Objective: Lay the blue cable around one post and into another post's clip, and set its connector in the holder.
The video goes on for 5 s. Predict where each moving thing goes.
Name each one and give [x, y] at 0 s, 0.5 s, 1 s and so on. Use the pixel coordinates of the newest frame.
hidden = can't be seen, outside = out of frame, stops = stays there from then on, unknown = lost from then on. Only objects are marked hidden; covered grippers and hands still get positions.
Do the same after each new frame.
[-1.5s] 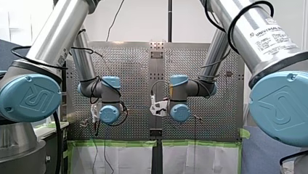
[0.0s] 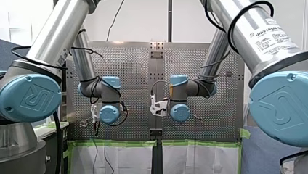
blue cable: [111, 137] [111, 138] [111, 139] [111, 139] [111, 139] [110, 138] [110, 131] [111, 123] [110, 112] [109, 102] [103, 97]
robot's left gripper: [121, 106] [121, 106] [120, 114] [120, 114] [120, 114] [118, 111] [113, 103] [112, 89] [111, 73] [108, 55] [104, 35]
robot's right gripper: [167, 103] [167, 103] [164, 110] [164, 111] [164, 111] [164, 110] [160, 90] [156, 70] [157, 48] [157, 34] [154, 35]

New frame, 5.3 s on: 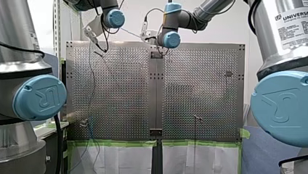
blue cable: [100, 94] [94, 90] [94, 92] [95, 94] [94, 95] [91, 96] [90, 97] [90, 98] [92, 99] [95, 99] [98, 100]
robot's left gripper: [100, 21] [92, 3] [92, 24] [89, 35] [86, 38] [80, 42] [74, 50] [77, 55] [85, 59] [92, 61] [93, 65]
robot's right gripper: [151, 38] [152, 37] [152, 36] [152, 38] [147, 39] [142, 41] [139, 45] [139, 48] [143, 52] [144, 59] [147, 63]

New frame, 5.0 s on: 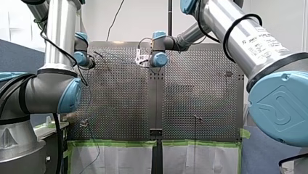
blue cable: [98, 100] [99, 100] [100, 100] [102, 100] [106, 98] [111, 96] [117, 95] [122, 95] [124, 97] [125, 99] [125, 104]
robot's left gripper: [93, 65] [91, 70] [92, 70] [93, 71] [93, 74] [94, 74] [94, 74] [94, 74] [95, 74] stops
robot's right gripper: [147, 63] [148, 68] [153, 75] [164, 82] [176, 87] [191, 93] [206, 109] [222, 127] [227, 132] [226, 136] [227, 147]

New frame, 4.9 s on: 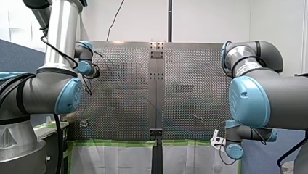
blue cable: [125, 103] [123, 108] [122, 110] [121, 111] [121, 111] [120, 115] [124, 133] [124, 141] [124, 146] [123, 151] [123, 151]
robot's left gripper: [97, 74] [104, 72] [106, 70] [107, 69] [103, 76] [101, 85] [101, 93] [105, 104] [109, 101] [111, 103] [119, 105]
robot's right gripper: [227, 143] [226, 152] [226, 152] [226, 153] [225, 153] [223, 153] [220, 153] [219, 153] [217, 153] [211, 148] [199, 138]

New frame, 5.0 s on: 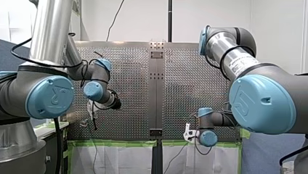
blue cable: [123, 151] [123, 150] [123, 148] [125, 144] [127, 139] [127, 136] [126, 134] [126, 132] stops
robot's left gripper: [119, 105] [122, 104] [118, 106] [119, 109] [126, 110] [132, 105] [140, 100] [143, 93] [145, 98] [142, 96] [141, 96]
robot's right gripper: [199, 138] [185, 126] [182, 111] [178, 96] [172, 84] [169, 69] [168, 68] [164, 67] [160, 66] stops

